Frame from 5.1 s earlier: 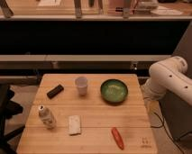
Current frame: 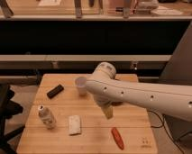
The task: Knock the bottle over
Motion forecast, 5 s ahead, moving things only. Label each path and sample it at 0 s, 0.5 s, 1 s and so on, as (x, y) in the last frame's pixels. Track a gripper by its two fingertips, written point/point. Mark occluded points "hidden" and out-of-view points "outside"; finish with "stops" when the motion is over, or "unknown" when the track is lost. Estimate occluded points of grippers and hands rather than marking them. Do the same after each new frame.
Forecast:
robot gripper: (109, 119)/(110, 116) (105, 120)/(106, 117) (100, 121)/(101, 117) (96, 122)/(97, 118) (91, 123)/(92, 119) (87, 124)/(88, 120) (82, 125)/(83, 121) (77, 126)/(78, 122) (73, 127)/(74, 123) (68, 127)/(69, 124) (64, 128)/(65, 125)

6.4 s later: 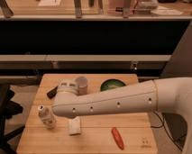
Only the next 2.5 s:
robot gripper: (72, 112)/(73, 109) (68, 106)/(69, 102) (63, 99)/(64, 95) (62, 101)/(63, 98) (55, 106)/(56, 103) (49, 111)/(50, 107)

